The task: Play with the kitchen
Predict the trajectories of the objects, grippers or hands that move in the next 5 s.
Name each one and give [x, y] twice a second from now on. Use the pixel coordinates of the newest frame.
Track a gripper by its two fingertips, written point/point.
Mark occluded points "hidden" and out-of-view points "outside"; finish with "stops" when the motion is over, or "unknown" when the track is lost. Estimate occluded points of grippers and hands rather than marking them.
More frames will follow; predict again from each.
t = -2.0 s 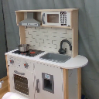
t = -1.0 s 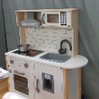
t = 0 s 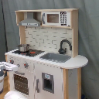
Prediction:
robot gripper: [12, 63]/[19, 65] [14, 62]/[21, 65] [15, 62]/[23, 65] [18, 63]/[26, 65] [22, 63]/[30, 65] [23, 64]/[31, 66] [24, 63]/[31, 65] [25, 64]/[28, 66] [25, 64]/[28, 66] stops

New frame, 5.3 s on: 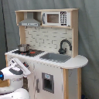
robot gripper: [25, 63]/[28, 67] [25, 63]/[28, 67] [25, 63]/[28, 67] [26, 63]/[27, 68] [26, 62]/[27, 68] [19, 62]/[22, 70] [12, 61]/[17, 71] [9, 58]/[14, 67] [5, 54]/[11, 63] [2, 54]/[8, 62] [0, 54]/[7, 62]

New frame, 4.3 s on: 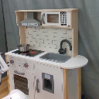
robot gripper: [2, 54]/[9, 62] [1, 54]/[7, 62] [0, 56]/[6, 64] [0, 59]/[6, 66] [0, 62]/[5, 69] [2, 62]/[8, 66] [4, 61]/[11, 64] [7, 61]/[14, 63] [9, 61]/[16, 63] [10, 60]/[15, 62] [10, 61]/[14, 62]

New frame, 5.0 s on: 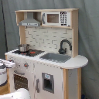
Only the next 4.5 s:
robot gripper: [10, 61]/[14, 62] [10, 60]/[13, 63] [10, 60]/[13, 63] [11, 60]/[13, 63] [11, 60]/[13, 63] [11, 60]/[13, 63] [11, 60]/[13, 64] [10, 59]/[13, 65] [10, 59]/[13, 67] [9, 59]/[13, 69]

